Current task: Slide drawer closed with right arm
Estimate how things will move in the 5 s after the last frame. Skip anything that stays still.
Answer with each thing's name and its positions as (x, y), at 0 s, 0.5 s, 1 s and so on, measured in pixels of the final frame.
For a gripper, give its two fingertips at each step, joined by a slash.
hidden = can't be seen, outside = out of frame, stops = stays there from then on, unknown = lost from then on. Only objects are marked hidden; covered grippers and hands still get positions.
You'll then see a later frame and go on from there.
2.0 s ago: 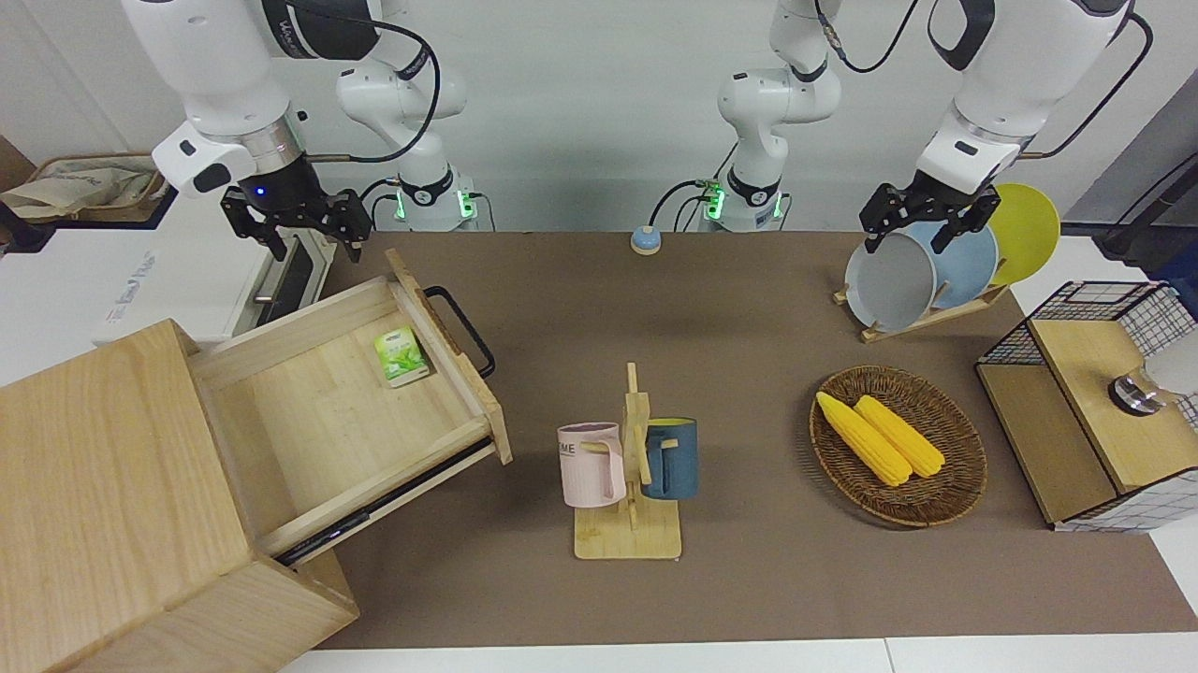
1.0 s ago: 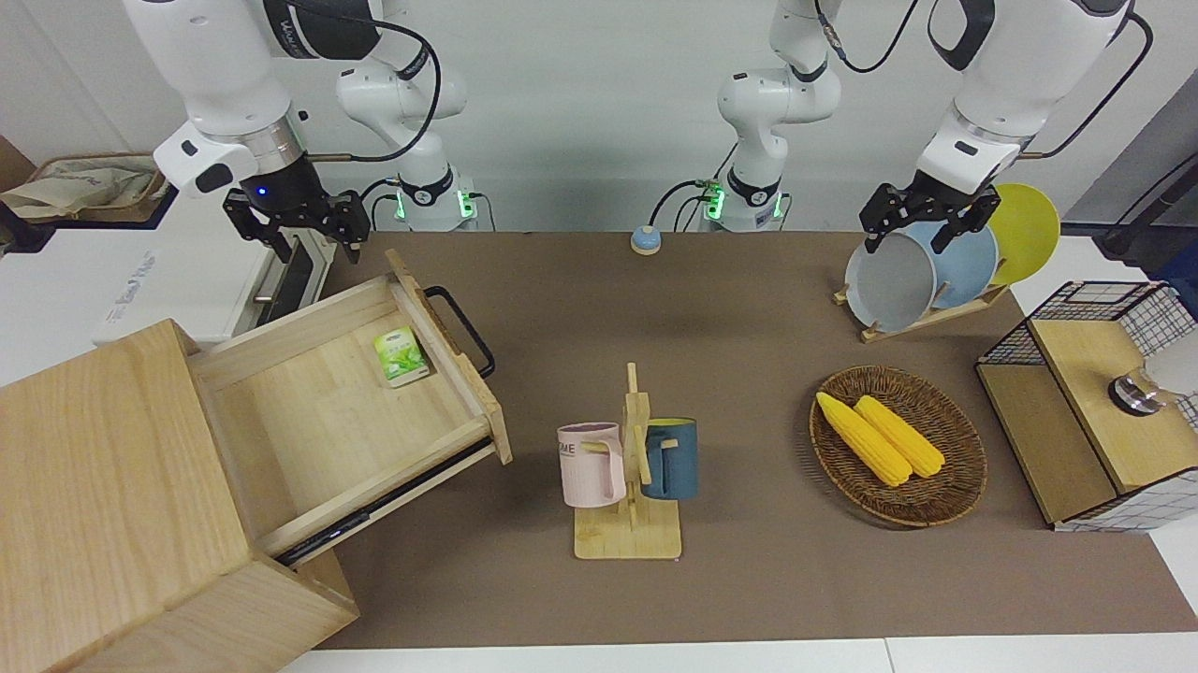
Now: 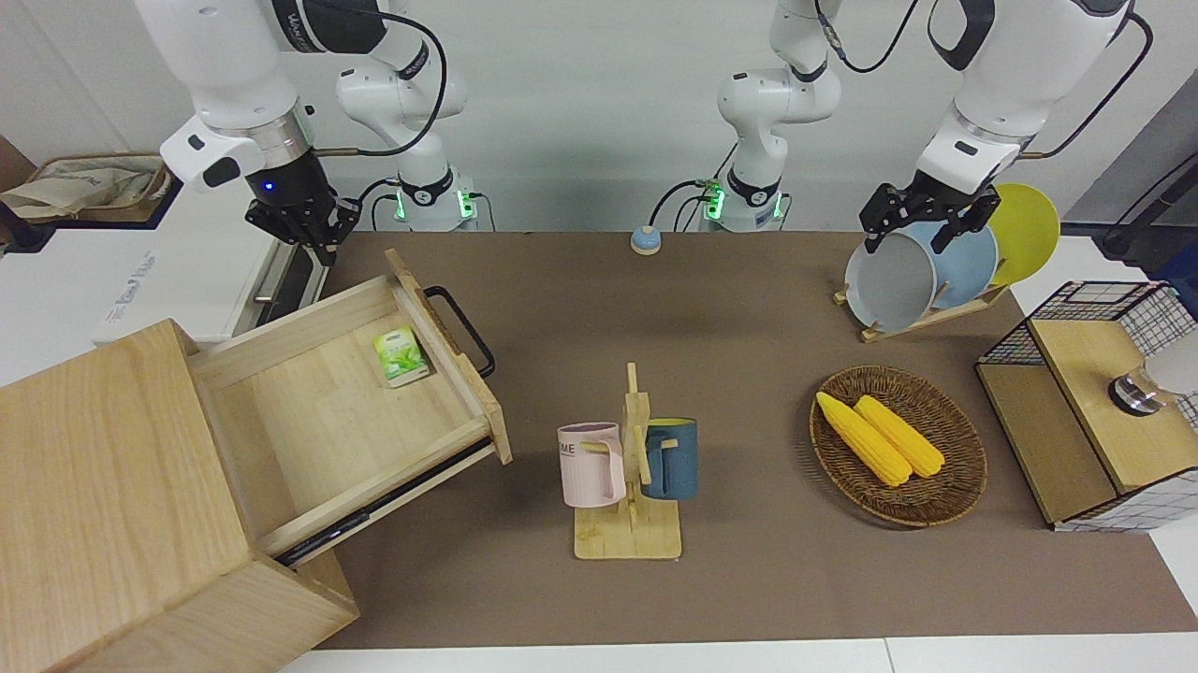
wooden drawer with black handle: (341, 411) (341, 411) (341, 411) (341, 411) (341, 411) (341, 411) (341, 411) (338, 413) (313, 424) (268, 446) (235, 463)
small green packet: (399, 355) (399, 355) (399, 355) (399, 355) (399, 355) (399, 355) (399, 355) (396, 357) (371, 368) (326, 389) (293, 405)
robot's right gripper: (330, 260)/(331, 260) (377, 231)/(378, 231) (448, 218)/(448, 219) (502, 239)/(503, 239) (529, 269)/(529, 269) (522, 304)/(523, 304) (501, 329)/(501, 329) (489, 347)/(490, 348) (468, 359)/(468, 360) (428, 371)/(428, 372) (388, 382)/(389, 382)

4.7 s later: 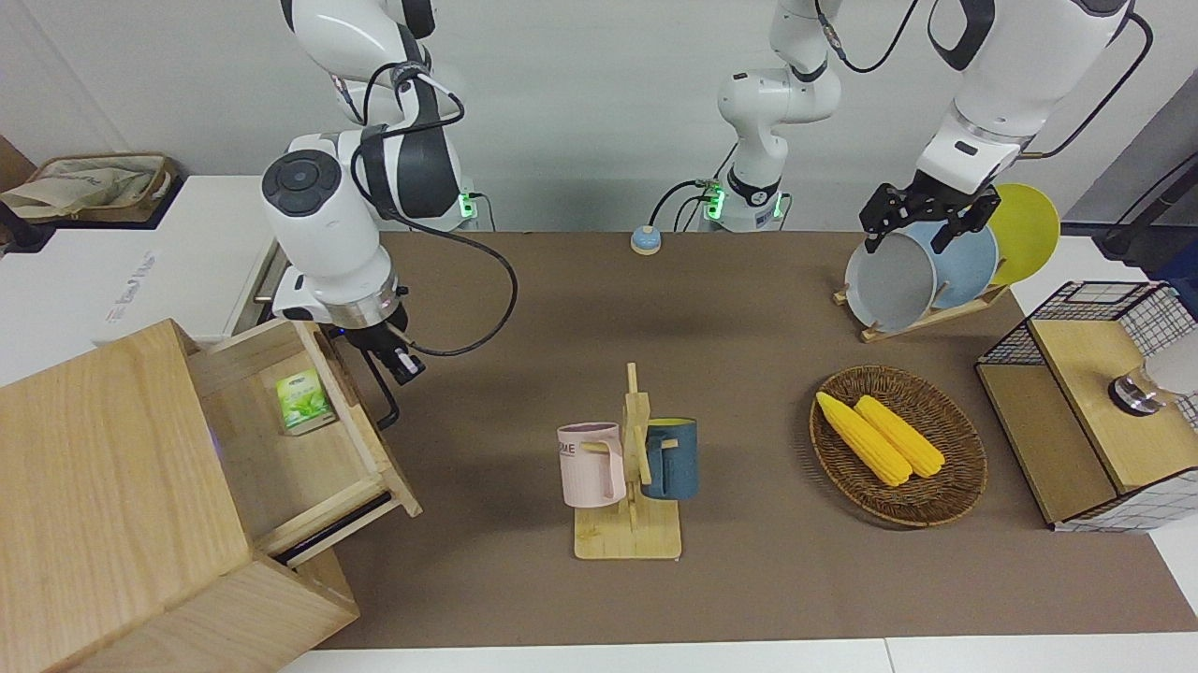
wooden drawer with black handle: (245, 458) (226, 468) (186, 488) (152, 504) (144, 509) stops
small green packet: (303, 400) (284, 410) (243, 430) hidden hidden hidden hidden hidden hidden hidden hidden
robot's right gripper: (406, 377)/(406, 377) (383, 385)/(383, 385) (346, 395)/(346, 395) (304, 412)/(304, 412) (302, 413)/(302, 413) (299, 414)/(299, 414) (316, 409)/(317, 410) (388, 377)/(388, 377) (418, 342)/(418, 342) (391, 290)/(392, 290) (380, 285)/(382, 285)

